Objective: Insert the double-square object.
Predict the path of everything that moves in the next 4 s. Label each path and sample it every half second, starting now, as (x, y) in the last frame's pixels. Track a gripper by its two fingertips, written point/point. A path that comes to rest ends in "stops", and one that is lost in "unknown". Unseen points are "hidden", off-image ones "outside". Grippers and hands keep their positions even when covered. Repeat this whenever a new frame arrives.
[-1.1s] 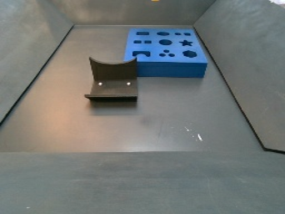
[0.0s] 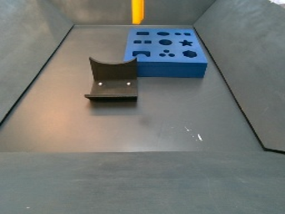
yellow double-square peg: (138, 4) (135, 6) (133, 7) (132, 8) (135, 10) (139, 15) (141, 18) (142, 20) (140, 24)
robot gripper: outside outside outside outside outside (141, 2)/(141, 0) (141, 3)/(141, 1) (142, 6)/(142, 3) (140, 13)/(140, 9)

